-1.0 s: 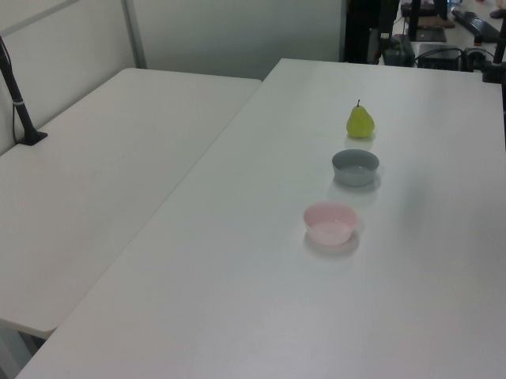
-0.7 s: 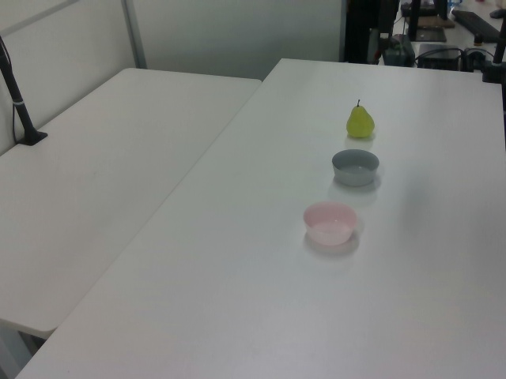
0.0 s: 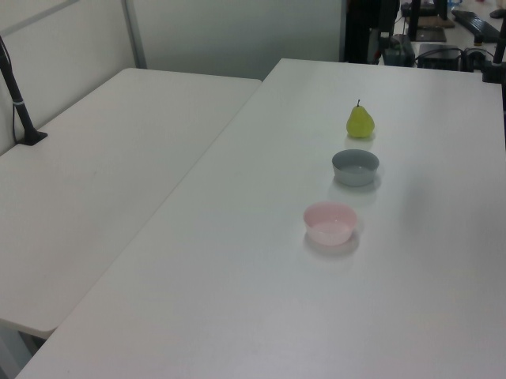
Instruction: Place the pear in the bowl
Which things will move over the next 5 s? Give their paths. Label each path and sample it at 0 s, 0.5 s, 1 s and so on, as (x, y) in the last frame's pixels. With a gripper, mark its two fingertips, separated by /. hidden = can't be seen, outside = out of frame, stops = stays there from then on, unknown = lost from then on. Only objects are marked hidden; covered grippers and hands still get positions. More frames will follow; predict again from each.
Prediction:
green pear: (361, 123) (361, 123) (361, 123) (361, 123) (361, 123) (361, 123) (361, 123) (360, 121) (366, 96) (372, 76) (374, 64)
gripper: (388, 36)/(383, 48) (389, 32)/(390, 45) (378, 35)/(380, 49) (374, 45)/(373, 60) (370, 76)/(367, 91) (369, 98)/(365, 114) (364, 111)/(359, 126) (363, 116)/(360, 126) (368, 93)/(365, 102) (376, 70)/(373, 78) (376, 52)/(375, 59)

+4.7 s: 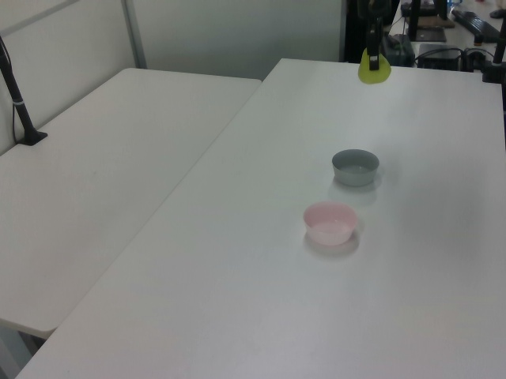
green pear: (375, 67) (373, 61) (360, 99) (347, 142) (335, 184) (332, 209) (334, 216) stops
gripper: (376, 63)/(374, 71) (375, 54)/(375, 61) (360, 87)/(358, 96) (349, 134)/(347, 145) (338, 178)/(336, 192) (334, 201)/(331, 216) (334, 200)/(331, 219) (337, 168)/(331, 191) (368, 98)/(356, 117) (397, 54)/(383, 69) (390, 33)/(383, 45)

